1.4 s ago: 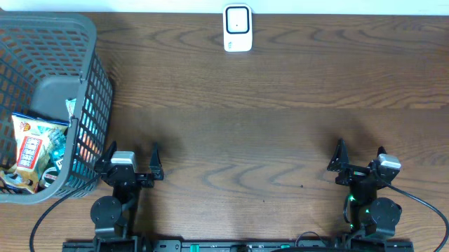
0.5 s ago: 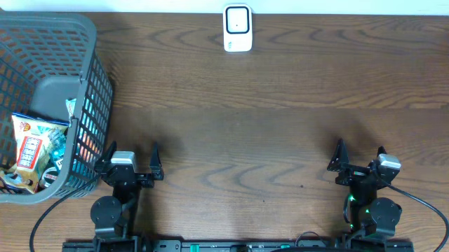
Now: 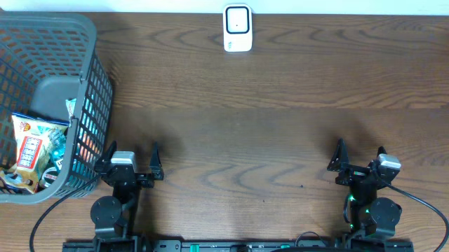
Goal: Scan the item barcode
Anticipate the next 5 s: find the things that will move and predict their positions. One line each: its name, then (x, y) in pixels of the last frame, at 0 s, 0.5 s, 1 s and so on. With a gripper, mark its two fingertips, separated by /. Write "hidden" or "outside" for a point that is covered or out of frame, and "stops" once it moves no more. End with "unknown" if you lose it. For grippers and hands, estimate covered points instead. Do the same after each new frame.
robot's left gripper: (117, 141)/(155, 143) (117, 141)/(155, 143) (117, 141)/(155, 143) (117, 141)/(155, 143) (117, 141)/(155, 143) (117, 141)/(155, 143) (117, 141)/(155, 143) (114, 142)/(152, 143) (113, 142)/(149, 139) (87, 93)/(133, 89) (79, 69)/(128, 67)

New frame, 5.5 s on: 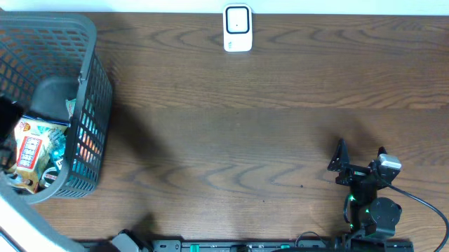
blue Listerine bottle: (60, 154) (60, 154) (60, 154) (57, 153) (45, 145) (22, 106) (113, 83) (210, 103) (222, 115) (238, 124) (229, 134)
small dark item with round white label: (51, 177) (51, 177) hidden hidden (62, 178) (62, 177) hidden (62, 177) stops
robot's left gripper: outside/(14, 104) (32, 169)/(53, 136) (56, 180)/(76, 152) (69, 165)/(73, 159) (39, 142)/(44, 135) (3, 116)/(9, 108) (108, 66)/(113, 64) (209, 102)/(216, 101) (222, 114)/(229, 113) (236, 123)/(243, 122) (220, 142)/(249, 136)

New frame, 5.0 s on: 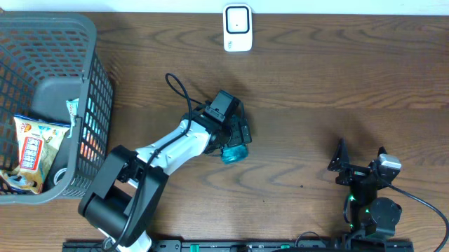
light teal wipes packet: (79, 117) (79, 117) (79, 117) (80, 119) (70, 115) (42, 96) (32, 85) (94, 99) (156, 113) (201, 137) (199, 137)
robot's left gripper: (220, 142)/(249, 136) (156, 82)/(194, 71) (15, 132)/(43, 96) (51, 129)/(82, 109) (80, 128)/(93, 121) (61, 122)/(71, 116) (27, 77)/(38, 66) (167, 77)/(179, 73) (183, 111)/(194, 107) (189, 136)/(219, 128) (122, 66)/(160, 48)

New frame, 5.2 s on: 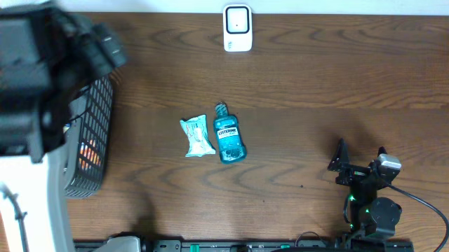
small orange pack: (88, 155) (88, 155) hidden hidden hidden hidden (97, 85) (158, 101) (224, 118) (267, 130) (267, 130)
robot's left gripper: (67, 57)/(111, 37) (27, 135)/(55, 101) (82, 171)/(87, 138) (94, 171)/(91, 140) (95, 156)/(96, 150) (39, 125)/(39, 120) (104, 82)/(106, 79) (242, 92)/(248, 91) (245, 124)/(270, 120) (214, 67)/(248, 60) (63, 82)/(95, 49)

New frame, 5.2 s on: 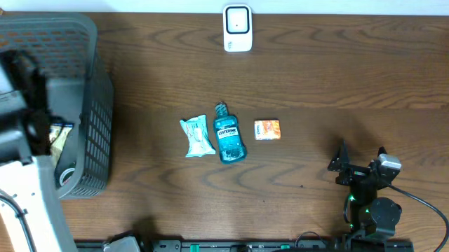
small orange pack: (267, 130) (267, 130) (267, 130) (267, 130) (267, 130) (267, 130) (267, 130) (267, 130) (267, 130) (261, 135) (251, 141)
yellow snack bag: (38, 155) (38, 155) (38, 155) (40, 150) (38, 128) (18, 46) (181, 36) (277, 68) (288, 99) (274, 119) (266, 125)
small dark item with round white label: (68, 177) (68, 177) (68, 177) (70, 176) (70, 174) (61, 172) hidden (61, 172) stops
robot's left gripper: (25, 135)/(24, 89) (45, 162)/(16, 133) (50, 170)/(19, 151) (54, 172)/(42, 165) (39, 149)/(38, 147) outside (180, 12)/(182, 12) (293, 53)/(295, 53) (289, 90)/(291, 89) (268, 114)/(269, 113) (252, 120)/(254, 119)

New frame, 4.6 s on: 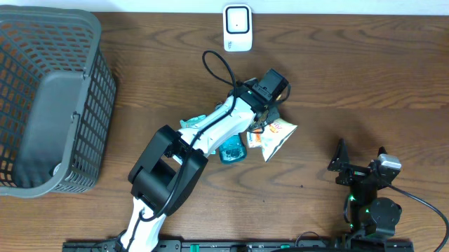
small orange pack: (260, 137) (251, 141) stops
yellow snack bag: (272, 122) (267, 125) (273, 128) (279, 130) stops
robot's left gripper: (263, 117)/(265, 116) (254, 118)/(256, 117) (261, 116)/(284, 110) (224, 56)/(266, 55) outside/(16, 66) (1, 147)/outside (49, 167)/(30, 139) (64, 176)/(48, 156) (70, 182)/(58, 160) (69, 183)/(57, 159) (64, 177)/(58, 162)

